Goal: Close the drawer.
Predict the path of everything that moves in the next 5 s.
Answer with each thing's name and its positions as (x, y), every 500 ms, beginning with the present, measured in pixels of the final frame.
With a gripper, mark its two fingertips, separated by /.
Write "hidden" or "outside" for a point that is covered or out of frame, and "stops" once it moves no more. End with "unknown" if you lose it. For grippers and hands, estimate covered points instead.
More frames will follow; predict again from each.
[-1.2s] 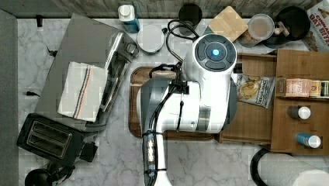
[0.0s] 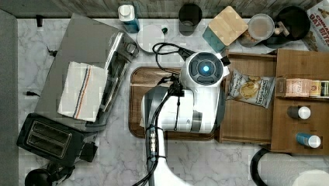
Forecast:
wooden drawer: (248, 98) (248, 98) (248, 98) (249, 98) (251, 98) (252, 98) (271, 98) (285, 99) (289, 99) stops
gripper: (192, 83)/(187, 82) (196, 86)/(192, 86) (196, 86)/(192, 86) (193, 89)/(189, 89) (195, 86)/(191, 87) (205, 87)/(202, 88) (230, 88)/(226, 88) (255, 89)/(250, 90) stops

